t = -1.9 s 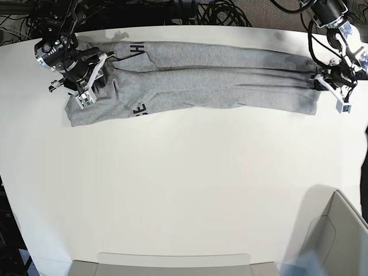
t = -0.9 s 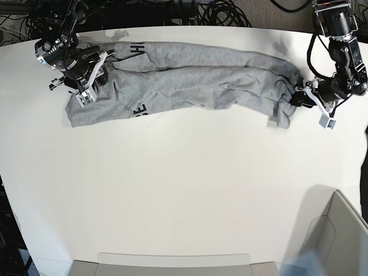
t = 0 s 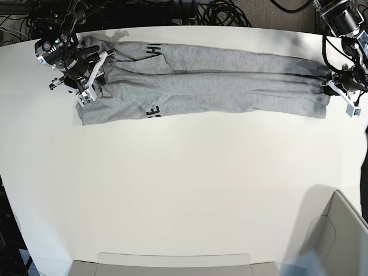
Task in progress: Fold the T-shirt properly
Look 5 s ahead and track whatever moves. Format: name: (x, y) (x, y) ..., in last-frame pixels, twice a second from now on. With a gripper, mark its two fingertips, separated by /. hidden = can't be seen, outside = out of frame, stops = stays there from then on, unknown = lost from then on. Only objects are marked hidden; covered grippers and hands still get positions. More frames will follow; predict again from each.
grey T-shirt with black lettering: (198, 81) (201, 79) (200, 78) (195, 78) (189, 78) (186, 78) (179, 78) (177, 78) stops
robot's left gripper: (324, 73)/(323, 73) (337, 79)/(336, 78) (327, 79)/(326, 79) (308, 80)/(306, 80) (273, 76)/(271, 75) (257, 74)/(255, 73) (226, 74)/(224, 73) (215, 73)/(214, 72) (219, 77)/(208, 68) (228, 89)/(223, 86) (231, 72)/(229, 71)
robot's right gripper: (101, 84)/(92, 88) (101, 84)/(92, 88) (101, 85)/(92, 89) (102, 85)/(92, 89) (102, 85)/(92, 89) (102, 85)/(92, 89) (103, 83)/(94, 87) (103, 84)/(94, 88) (103, 84)/(94, 88) (102, 87)/(93, 91) (100, 99)/(91, 103)

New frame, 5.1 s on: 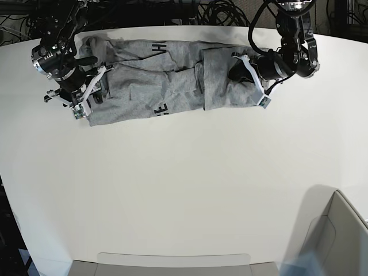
grey T-shirt with black lettering: (174, 79) (174, 79) (174, 79) (175, 78) (177, 78) (165, 84) (158, 87) (170, 88) (191, 85) (197, 86) (204, 87)
robot's left gripper: (231, 72)/(230, 71) (231, 72)/(230, 71) (232, 72)/(230, 71) (231, 72)/(230, 71) (232, 72)/(230, 71) (232, 68)/(230, 67) (269, 68)/(268, 67) (303, 56)/(301, 55) (318, 51)/(316, 50) stops
robot's right gripper: (98, 101)/(88, 105) (67, 87)/(58, 87) (90, 83)/(84, 83) (128, 80)/(122, 81) (133, 79)/(132, 79) (91, 103)/(89, 103) (87, 103)/(86, 103) (125, 111)/(122, 112) (181, 100)/(178, 101) (219, 97)/(216, 98) (231, 93)/(229, 94)

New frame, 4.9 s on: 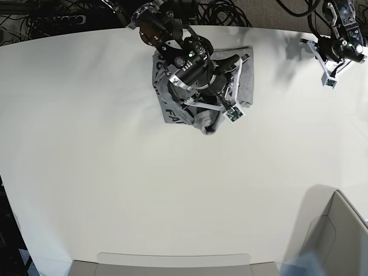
grey T-shirt with black lettering: (203, 87) (206, 86) (208, 83) (209, 83) (209, 83) (215, 82) (220, 81) (220, 81) (220, 81) (225, 80) (238, 74)
robot's left gripper: (319, 51)/(317, 50) (319, 50)/(317, 49) (319, 50)/(317, 49) (316, 49)/(314, 48) (316, 48)/(314, 48) (315, 50)/(313, 49) (315, 49)/(313, 48) (313, 52)/(312, 52) (272, 82)/(271, 82) (239, 67)/(239, 67) (272, 55)/(271, 55)
robot's right gripper: (229, 93)/(226, 95) (239, 83)/(237, 85) (271, 68)/(263, 82) (251, 72)/(239, 85) (241, 91)/(231, 101) (262, 112)/(258, 116) (251, 130)/(247, 134) (215, 145)/(210, 147) (129, 121)/(129, 121) (131, 116)/(130, 116) (132, 119)/(131, 119)

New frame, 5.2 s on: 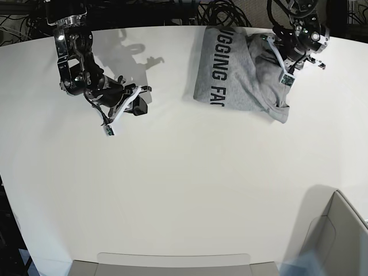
grey T-shirt with black lettering: (243, 72) (244, 74) (244, 74) (245, 74) (259, 86) (274, 101) (278, 105) (277, 105) (275, 108) (296, 139) (336, 128)
robot's left gripper: (281, 57)/(280, 57) (288, 85)/(287, 85) (325, 85)/(325, 85) (288, 62)/(288, 62) (283, 76)/(283, 76) (304, 108)/(304, 108) (343, 133)/(343, 133) (292, 98)/(291, 98) (254, 88)/(254, 88) (277, 102)/(277, 102) (317, 98)/(317, 98)
robot's right gripper: (142, 112)/(141, 112) (148, 109)/(148, 109) (151, 105)/(151, 106) (189, 85)/(189, 85) (209, 68)/(209, 69) (236, 65)/(236, 65) (235, 63)/(234, 63) (172, 101)/(172, 101) (162, 94)/(161, 94) (162, 92)/(162, 92) (166, 100)/(165, 100)

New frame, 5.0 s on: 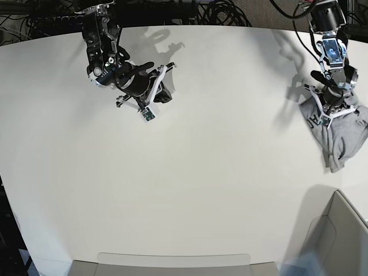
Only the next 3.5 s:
grey T-shirt with black lettering: (336, 128) (335, 119) stops
robot's left gripper: (317, 98)/(317, 98) (341, 125)/(341, 125) (359, 89)/(359, 89) (353, 49)/(353, 49) (343, 17)/(342, 17) outside outside outside
robot's right gripper: (166, 100)/(165, 100) (164, 97)/(164, 98) (152, 93)/(152, 93) (147, 54)/(147, 54) (147, 16)/(147, 16) outside outside (81, 2)/(81, 2)

